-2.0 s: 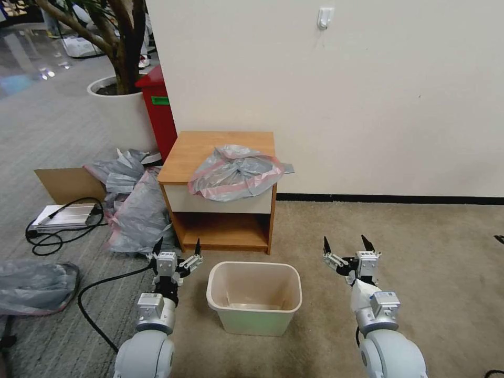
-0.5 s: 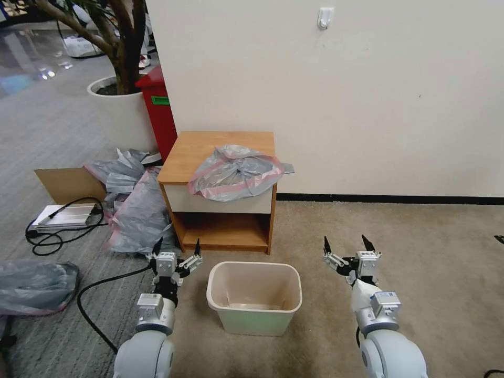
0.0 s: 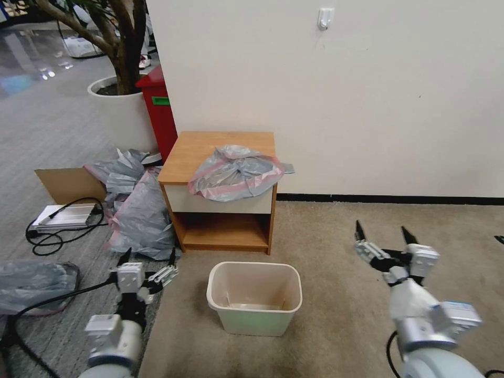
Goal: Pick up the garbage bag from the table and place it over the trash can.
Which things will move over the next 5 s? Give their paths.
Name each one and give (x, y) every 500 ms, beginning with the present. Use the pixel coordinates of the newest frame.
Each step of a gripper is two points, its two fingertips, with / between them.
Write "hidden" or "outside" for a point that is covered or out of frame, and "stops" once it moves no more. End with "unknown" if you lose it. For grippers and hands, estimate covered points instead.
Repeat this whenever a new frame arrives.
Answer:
gray garbage bag with pink trim: (238, 173) (238, 173) (238, 173) (238, 173) (238, 173) (237, 176) (232, 192) (227, 225) (222, 293) (221, 302) (223, 299)
robot's left gripper: (132, 249)/(175, 248) (116, 264)/(163, 263) (128, 268)/(173, 267) (127, 269)/(171, 269) (126, 270)/(171, 270) (131, 270)/(175, 271) (132, 270)/(176, 271) (134, 266)/(178, 267) (136, 258)/(179, 259) (135, 254)/(179, 256) (160, 278)/(200, 282)
robot's right gripper: (404, 228)/(359, 222) (399, 235)/(356, 228) (361, 227)/(335, 214) (311, 198)/(304, 175) (289, 180)/(286, 160) (285, 169)/(285, 163) (286, 166)/(286, 166) (276, 199)/(276, 199) (268, 264)/(268, 263) (288, 280)/(281, 272) (309, 282)/(290, 262)

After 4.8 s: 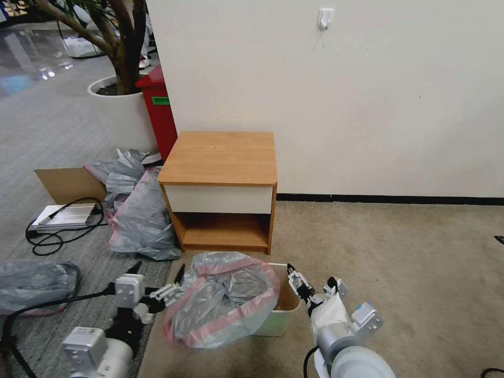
gray garbage bag with pink trim: (222, 300) (225, 298) (227, 298) (230, 297) (234, 293) (236, 289) (236, 289) (235, 292) (234, 288) (237, 282) (239, 282)
robot's left gripper: (143, 263)/(185, 265) (174, 298)/(214, 301) (184, 306)/(211, 306) (187, 290)/(209, 289) (195, 283)/(214, 284) (200, 275)/(219, 276) (204, 286)/(224, 287) (201, 295)/(220, 295) (198, 293)/(216, 293) (204, 282)/(220, 283) (214, 286)/(225, 286)
robot's right gripper: (304, 282)/(289, 266) (312, 281)/(291, 259) (312, 288)/(291, 264) (308, 290)/(287, 267) (309, 290)/(288, 267) (309, 293)/(287, 270) (306, 292)/(284, 270) (304, 290)/(282, 268) (305, 291)/(283, 268) stops

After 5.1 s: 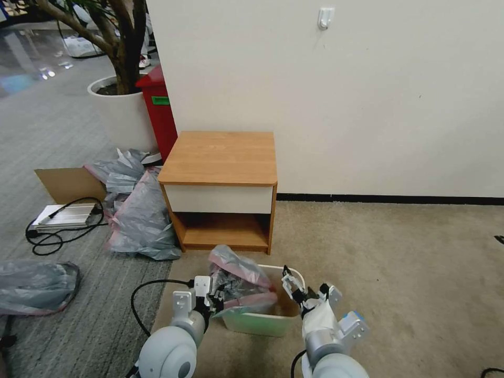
gray garbage bag with pink trim: (239, 282) (234, 270) (235, 266) (236, 263) (238, 265) (245, 272) (243, 272) (239, 264) (240, 263) (244, 262) (251, 262)
pale green trash can: (257, 299) (255, 285) (259, 281) (261, 276) (261, 279) (262, 293) (263, 292) (261, 283) (262, 283) (265, 285) (270, 288)
robot's left gripper: (216, 285)/(224, 285) (214, 265)/(217, 265) (217, 256)/(220, 256) (217, 256)/(220, 256) (216, 258)/(219, 258) (224, 267)/(227, 267) (220, 263)/(223, 263) (218, 256)/(221, 256) (219, 255)/(222, 256) (221, 256)/(224, 256) (226, 260)/(229, 260)
robot's right gripper: (308, 288)/(286, 267) (290, 264)/(257, 265) (273, 265)/(240, 271) (272, 255)/(251, 260) (264, 257)/(261, 258) (273, 221)/(272, 221) (283, 223)/(279, 225) (277, 239)/(258, 252) (272, 237)/(257, 247) (263, 241)/(263, 241) (268, 223)/(268, 223)

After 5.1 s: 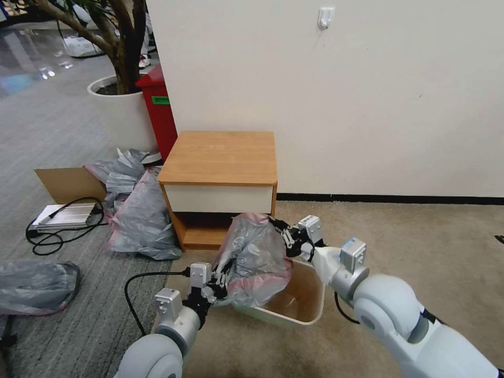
gray garbage bag with pink trim: (252, 261) (261, 266) (259, 264) (252, 256) (250, 253) (252, 253) (256, 253) (260, 255) (262, 256) (265, 258) (268, 260)
pale green trash can: (271, 289) (270, 282) (267, 279) (259, 274) (257, 267) (258, 267) (262, 269) (266, 272) (268, 273) (272, 277) (274, 280)
robot's left gripper: (228, 261)/(231, 261) (226, 257)/(229, 257) (223, 253)/(225, 253) (217, 252)/(220, 251) (218, 240)/(221, 241) (220, 238)/(223, 239) (223, 239)/(226, 239) (227, 239)/(229, 240) (227, 239)/(230, 240) (230, 241)/(233, 242) (233, 242)/(236, 243)
robot's right gripper: (271, 220)/(271, 220) (293, 226)/(293, 226) (303, 228)/(302, 228) (299, 218)/(284, 231) (278, 244)/(259, 272) (262, 257)/(249, 279) (261, 264)/(251, 282) (259, 271)/(251, 286) (263, 270)/(255, 285) (265, 275)/(258, 289) (261, 287)/(258, 294)

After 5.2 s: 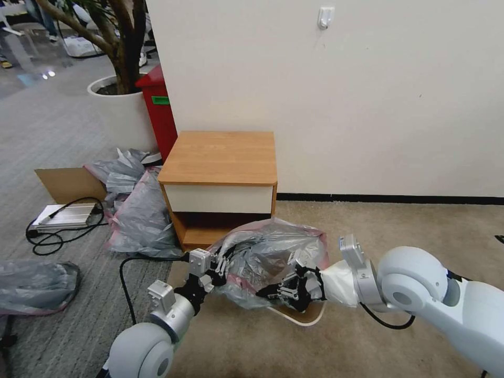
gray garbage bag with pink trim: (269, 261) (269, 265) (257, 259) (242, 249) (241, 248) (243, 248) (247, 247) (253, 247) (252, 247) (249, 242) (246, 239)
pale green trash can: (274, 280) (275, 281) (264, 270) (249, 252) (250, 251) (252, 251) (255, 253) (255, 253) (252, 248) (248, 242) (244, 237)
robot's left gripper: (233, 242)/(235, 243) (235, 244)/(237, 245) (228, 244)/(231, 244) (202, 240)/(204, 240) (208, 239)/(211, 239) (212, 238)/(214, 237) (213, 238)/(216, 238) (212, 238)/(215, 238) (210, 233)/(212, 233) (207, 232)/(209, 231) (202, 229)/(204, 228)
robot's right gripper: (258, 294)/(258, 294) (252, 313)/(252, 313) (256, 317)/(256, 318) (274, 219)/(261, 229) (301, 211)/(269, 211) (293, 216)/(276, 214) (287, 213)/(287, 213) (309, 210)/(308, 210) (311, 229)/(311, 229) (316, 235)/(308, 233) (336, 224)/(315, 208)

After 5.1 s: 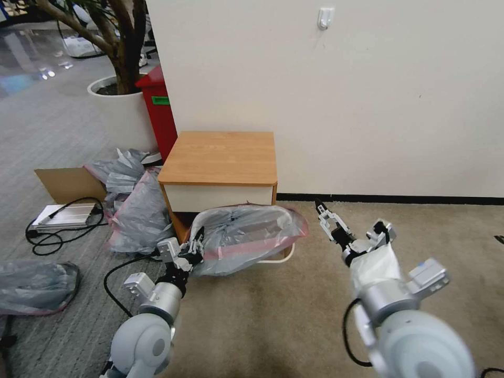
robot's left gripper: (201, 228)/(203, 227) (202, 227)/(204, 226) (203, 227)/(206, 226) (203, 226)/(206, 225) (205, 221)/(207, 221) (206, 219)/(208, 218) (200, 215)/(202, 214) (202, 217)/(204, 216) (205, 221)/(207, 220) (195, 220)/(198, 219) (202, 223)/(205, 223)
robot's right gripper: (336, 222)/(317, 201) (317, 235)/(304, 208) (304, 226)/(297, 215) (302, 222)/(302, 222) (307, 240)/(307, 240) (302, 239)/(302, 239) (300, 239)/(300, 239) (298, 227)/(298, 227) (297, 229)/(297, 229) (317, 231)/(308, 229) (288, 194)/(270, 203)

